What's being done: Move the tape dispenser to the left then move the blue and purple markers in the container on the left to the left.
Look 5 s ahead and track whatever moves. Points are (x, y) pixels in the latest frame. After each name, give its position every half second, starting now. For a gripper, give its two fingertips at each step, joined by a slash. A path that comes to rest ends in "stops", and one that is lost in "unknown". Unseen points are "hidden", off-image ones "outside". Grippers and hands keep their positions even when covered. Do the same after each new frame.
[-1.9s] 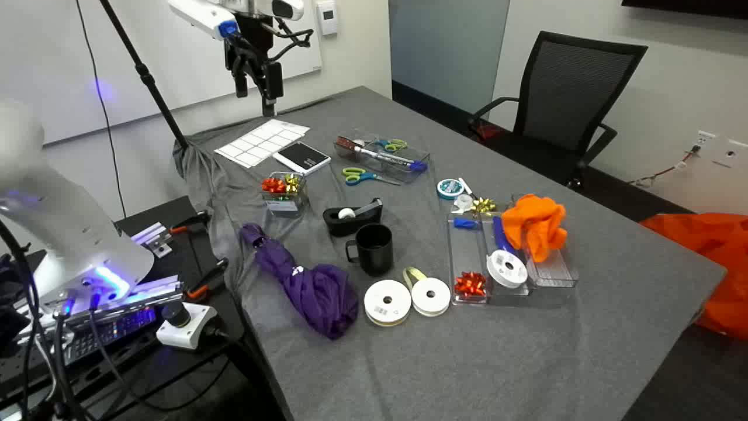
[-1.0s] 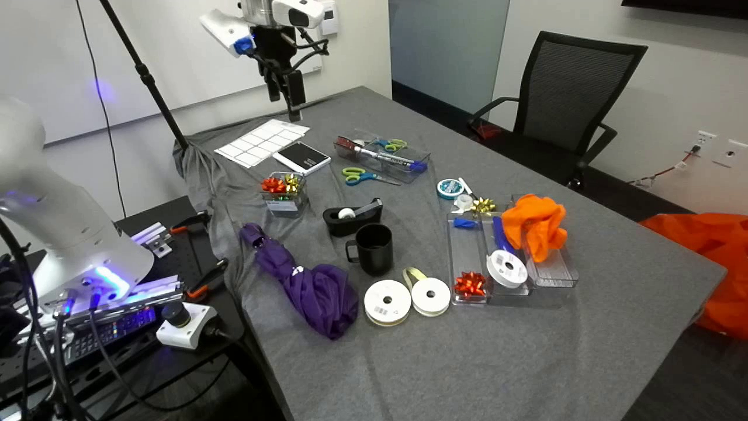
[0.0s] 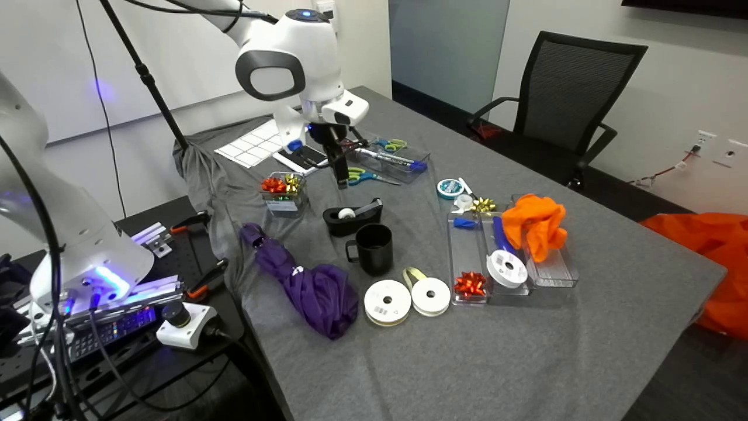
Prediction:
black tape dispenser: (353, 218) (353, 218) (353, 218) (353, 218) (353, 218) (353, 218) (353, 218) (353, 218) (354, 218) (354, 216) (354, 200)
gripper: (344, 186)/(334, 166) (347, 207)/(337, 187) (352, 223)/(341, 202) (361, 229)/(348, 207) (354, 230)/(344, 206) (354, 230)/(344, 206) (352, 226)/(343, 202) (351, 234)/(342, 213) (350, 233)/(344, 219) (350, 232)/(345, 218) (350, 215)/(345, 201)

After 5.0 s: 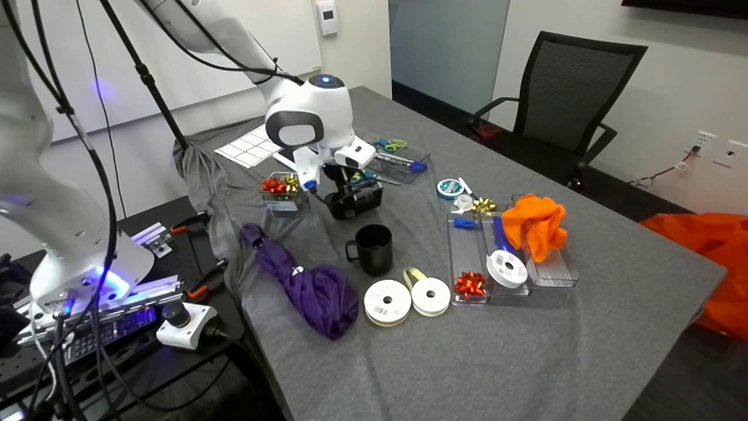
black tape dispenser: (354, 200) (343, 180) (334, 161) (325, 142) (320, 141) (309, 148) stops
gripper: (350, 215)/(345, 201) (337, 193)/(337, 181) (315, 158)/(321, 146) (310, 143)/(317, 131) (309, 146)/(318, 135) (298, 152)/(311, 142) (293, 150)/(308, 142) (297, 150)/(313, 143) (296, 150)/(310, 144) (292, 148)/(312, 140) (292, 141)/(313, 130)

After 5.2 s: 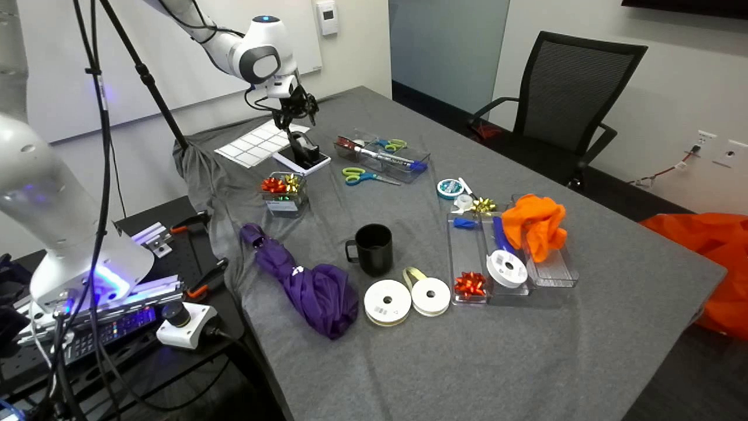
gripper: (292, 136)/(313, 124) (298, 132)/(317, 116) (308, 134)/(325, 115) (320, 133)/(334, 111) (328, 136)/(341, 114) (337, 139)/(349, 115) (337, 138)/(349, 115) (345, 132)/(358, 108) (358, 142)/(373, 118) (371, 161)/(388, 139) (371, 153)/(390, 135)

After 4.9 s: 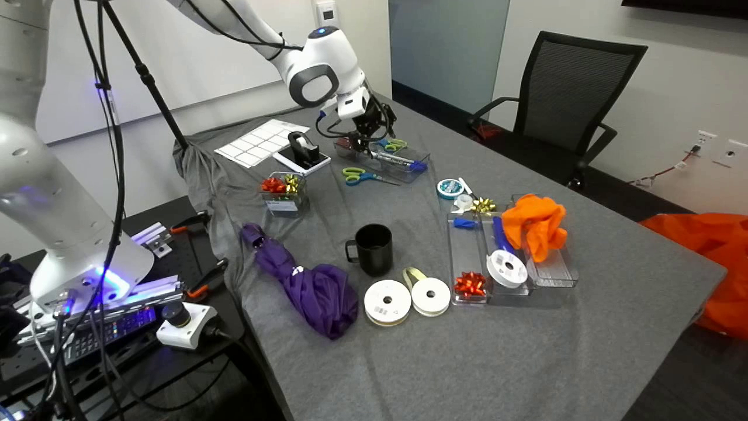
blue marker: (402, 161) (402, 161) (402, 161) (402, 161) (402, 161) (402, 161) (403, 162) (405, 162) (407, 161) (411, 148) (402, 139)
gripper: (373, 156)/(392, 137) (366, 151)/(385, 136) (366, 152)/(386, 138) (376, 154)/(389, 138) (381, 159)/(390, 142) (380, 163)/(388, 147) (382, 165)/(386, 156) (383, 162)/(385, 159) (385, 158)/(387, 155) (391, 140)/(393, 137) (383, 132)/(385, 129)

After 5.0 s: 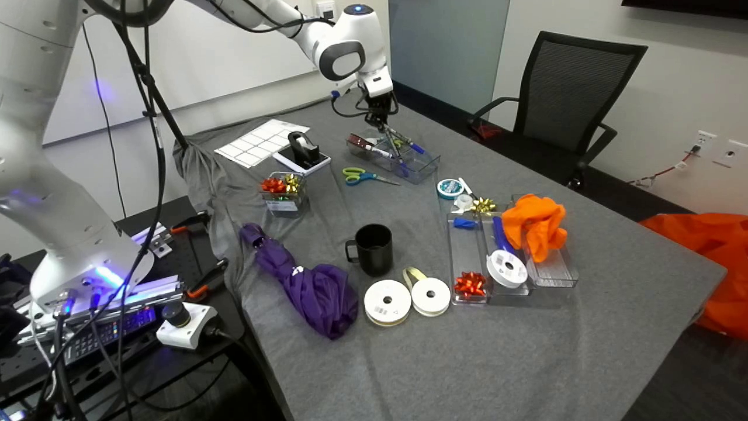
blue marker: (402, 139) (391, 132) (380, 144) (383, 146) (386, 148) stops
gripper: (383, 132)/(385, 129) (372, 128)/(373, 124) (363, 140)/(363, 137) (366, 146)/(365, 136) (372, 141)/(376, 122) (372, 145)/(385, 127) (370, 152)/(387, 136) (374, 155)/(391, 141) (382, 157)/(390, 150) (386, 156)/(389, 153) (387, 146)/(391, 143)

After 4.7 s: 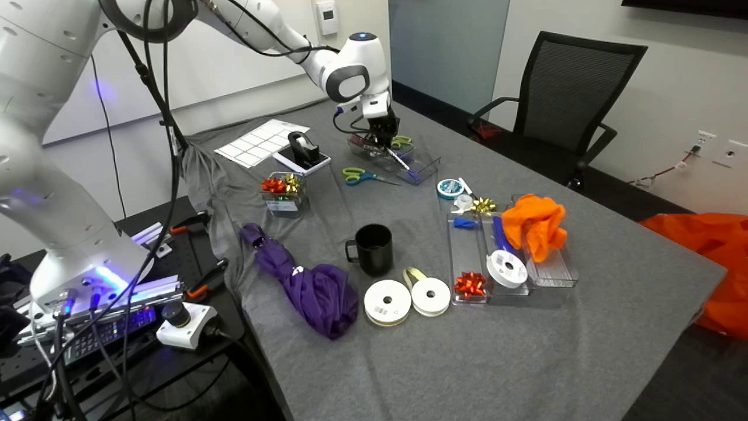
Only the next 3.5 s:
purple marker: (401, 163) (400, 152) (399, 141) (395, 145) (392, 149) stops
gripper: (386, 153)/(389, 151) (385, 140)/(388, 137) (379, 139)/(380, 136) (376, 147)/(375, 144) (374, 151)/(371, 148) (372, 156)/(368, 153) (377, 159)/(364, 149) (372, 152)/(366, 135)

